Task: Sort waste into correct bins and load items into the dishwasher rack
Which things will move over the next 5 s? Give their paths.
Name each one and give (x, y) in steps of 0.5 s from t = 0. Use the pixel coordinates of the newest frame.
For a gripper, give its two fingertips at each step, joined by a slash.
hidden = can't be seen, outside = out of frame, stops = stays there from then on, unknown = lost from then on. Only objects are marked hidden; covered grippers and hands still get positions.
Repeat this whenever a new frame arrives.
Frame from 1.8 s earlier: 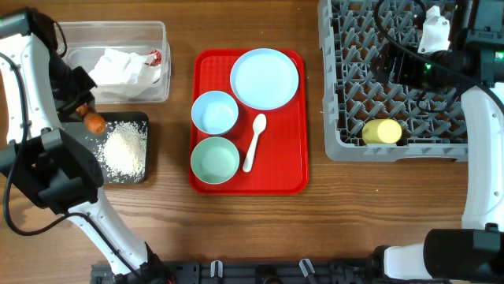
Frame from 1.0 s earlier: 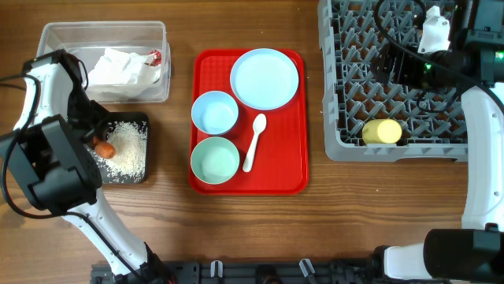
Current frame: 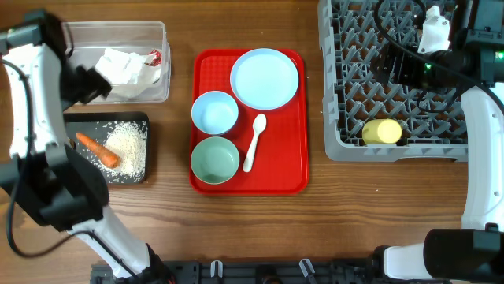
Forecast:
light blue plate: (264, 79) (264, 79) (264, 79) (264, 79) (264, 79) (264, 79) (264, 79) (264, 79) (256, 85) (274, 58) (334, 2)
robot's left gripper: (72, 118)/(109, 95) (210, 67)/(248, 77) (181, 70)/(220, 70) (152, 77)/(192, 70) stops
robot's right gripper: (371, 67)/(411, 74) (370, 63)/(409, 70) (290, 41)/(321, 45) (278, 77)/(300, 82) (282, 85)/(304, 89) (281, 87)/(307, 90) (279, 75)/(307, 77) (273, 91)/(298, 91) (285, 87)/(285, 87) (307, 59)/(308, 59) outside

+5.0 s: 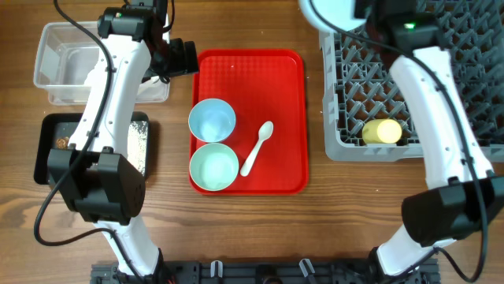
light blue plate: (334, 2) (439, 12) (422, 24) (446, 15) (434, 37) (437, 42) stops
light blue bowl: (212, 121) (212, 121) (212, 121) (212, 121) (212, 121) (212, 121) (212, 121) (212, 121) (212, 120) (214, 114) (250, 67)
robot's left gripper: (153, 75)/(192, 68) (153, 75)/(192, 68) (153, 75)/(192, 68) (153, 73)/(193, 67) (153, 72)/(193, 66) (153, 74)/(193, 67) (151, 76)/(191, 68) (140, 77)/(179, 67) (136, 78)/(175, 67) stops
robot's right gripper: outside outside (466, 3)/(466, 3) outside (449, 17)/(492, 8) outside (360, 15)/(397, 17) (245, 82)/(274, 77) (228, 111)/(242, 111) (235, 114)/(236, 114) (267, 72)/(268, 72)

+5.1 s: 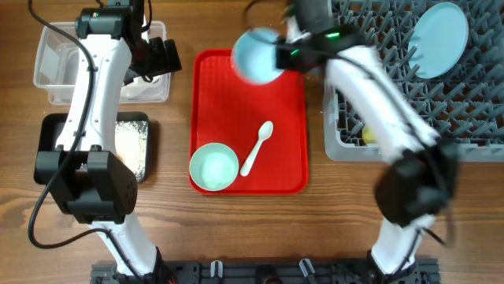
light blue bowl: (259, 56) (367, 5) (391, 6) (401, 9) (401, 12) (388, 19) (371, 34) (365, 36) stops
robot's right gripper: (292, 51)/(292, 51) outside/(403, 0) outside outside outside (385, 2)/(386, 1) (361, 15)/outside (359, 10)/outside (298, 33)/(338, 17) (231, 106)/(262, 101) (221, 143)/(238, 141)

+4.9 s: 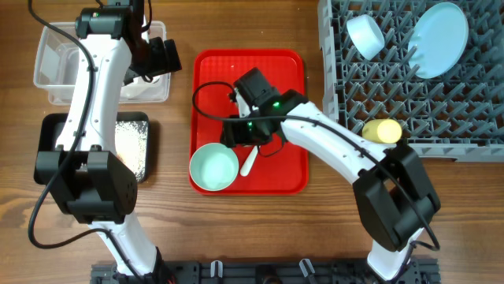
mint green bowl: (214, 166) (210, 160) (209, 153) (265, 89) hidden hidden hidden (406, 62) (398, 64) (392, 68) (379, 82)
robot's right gripper: (222, 141)/(240, 139) (224, 151)/(235, 150) (233, 148)/(234, 148) (291, 85)/(291, 85) (389, 58)/(389, 58) (432, 58)/(432, 58) (423, 57)/(423, 57) (421, 60)/(421, 60) (412, 62)/(412, 62) (390, 75)/(402, 70) (350, 98)/(384, 82)

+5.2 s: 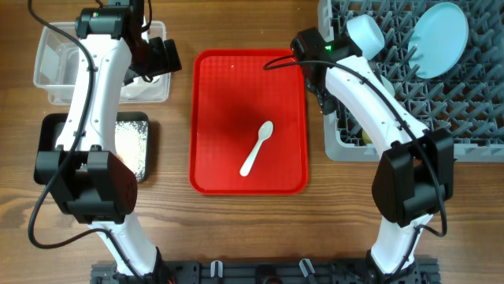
white plastic spoon: (257, 148) (257, 148) (257, 148) (256, 147) (251, 146) (268, 127) (315, 115) (401, 119) (435, 128) hidden hidden
robot's right gripper: (343, 101)/(379, 85) (271, 65)/(311, 61) (240, 136)/(269, 142) (245, 143)/(262, 150) (247, 143)/(254, 146) (270, 129)/(271, 129) (309, 84)/(310, 84) (433, 96)/(434, 97) (451, 123)/(452, 125) (445, 97)/(459, 131) (395, 89)/(434, 100)

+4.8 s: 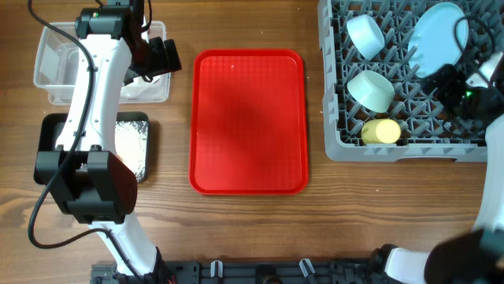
robot's left gripper: (135, 78)/(175, 68) (135, 78)/(175, 68) (135, 78)/(175, 68) (135, 78)/(175, 68) (135, 78)/(175, 68) (135, 78)/(175, 68) (135, 78)/(175, 68) (135, 78)/(175, 68) (133, 47)/(174, 36) (134, 63)/(177, 58) (123, 130)/(164, 125)
robot's right gripper: (418, 79)/(445, 102) (390, 107)/(432, 113) (391, 104)/(430, 117) (353, 125)/(400, 105) (339, 157)/(380, 140) stops

